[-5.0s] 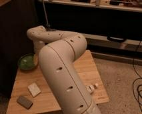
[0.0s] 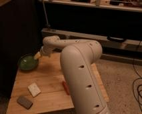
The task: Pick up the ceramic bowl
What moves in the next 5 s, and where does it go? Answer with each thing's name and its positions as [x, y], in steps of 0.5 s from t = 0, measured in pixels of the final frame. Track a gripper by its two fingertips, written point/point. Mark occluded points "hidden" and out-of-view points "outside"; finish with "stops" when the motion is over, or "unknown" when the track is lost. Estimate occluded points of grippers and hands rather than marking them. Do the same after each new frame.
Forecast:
green ceramic bowl: [28, 62] [28, 62] [28, 62] [28, 62] [28, 62] [28, 62] [29, 63] [30, 66] stops
robot's right gripper: [46, 57]/[33, 59] [44, 54]/[31, 56] [45, 55]/[32, 57] [44, 57]/[31, 59] [44, 57]/[31, 59] [43, 58]/[31, 60] [39, 61]/[35, 62] [38, 61]/[36, 61] stops

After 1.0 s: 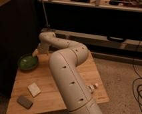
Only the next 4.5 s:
green ceramic bowl: [28, 62] [28, 62] [28, 62] [28, 62] [29, 63] [30, 66] [30, 65] [30, 66] [30, 66] [30, 67]
robot's right gripper: [45, 55]/[32, 57] [44, 57]/[31, 59] [44, 57]/[31, 59] [43, 58]/[31, 60] [39, 61]/[35, 62] [38, 61]/[36, 61] stops

